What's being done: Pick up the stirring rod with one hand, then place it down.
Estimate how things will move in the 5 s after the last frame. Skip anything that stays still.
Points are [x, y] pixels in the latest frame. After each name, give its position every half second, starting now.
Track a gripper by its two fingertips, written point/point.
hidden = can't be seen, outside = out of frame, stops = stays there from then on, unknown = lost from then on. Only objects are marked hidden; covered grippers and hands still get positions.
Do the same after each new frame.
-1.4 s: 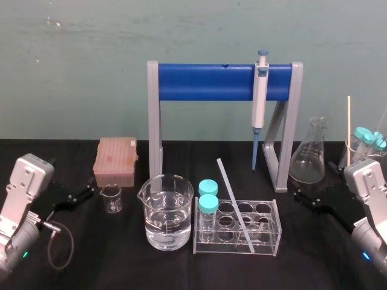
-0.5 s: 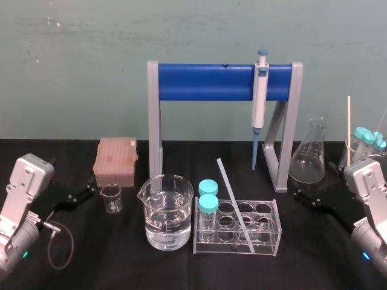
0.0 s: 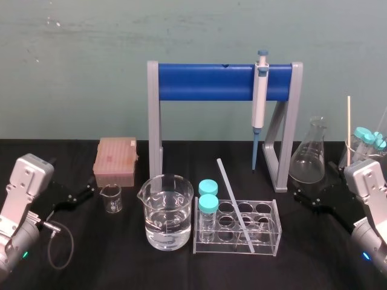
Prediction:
white stirring rod: [236, 205] [236, 205] [236, 205] [236, 205] [236, 205] [236, 205] [236, 205] [236, 205] [236, 205] [243, 187] [266, 149]
robot's right gripper: [294, 181]/[327, 164] [294, 181]/[327, 164] [283, 164]/[315, 151] [234, 171]/[262, 159] [212, 188]/[238, 170] [203, 187]/[228, 168] [204, 186]/[226, 168] [210, 181]/[221, 172] [217, 178]/[219, 176] [225, 159]/[228, 157] [256, 116]/[259, 114]

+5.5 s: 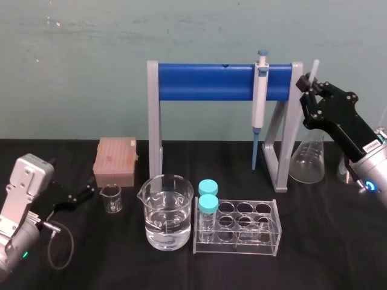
white stirring rod: [303, 109] [304, 111] [303, 113] [302, 115] [300, 116] [298, 117] [295, 118] [286, 132] [266, 165] [255, 182] [251, 188]
robot's right gripper: [300, 77]/[303, 76] [300, 79]/[304, 78] [299, 82]/[302, 80] [298, 84]/[301, 83] [296, 84]/[299, 83] [295, 86]/[298, 84] [293, 87]/[296, 85] [275, 98]/[277, 96] [253, 140]/[255, 137] [246, 148]/[248, 146] [239, 156]/[240, 154]

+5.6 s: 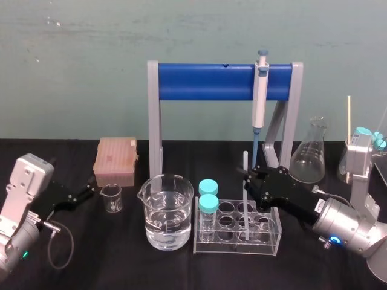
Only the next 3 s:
white stirring rod: [246, 196] [244, 198] [242, 200] [240, 201] [236, 204] stops
robot's right gripper: [235, 169]/[237, 167] [231, 172]/[233, 170] [230, 175]/[232, 173] [228, 176]/[232, 172] [222, 180]/[235, 166] [241, 179]/[265, 160] [296, 191]/[328, 180]

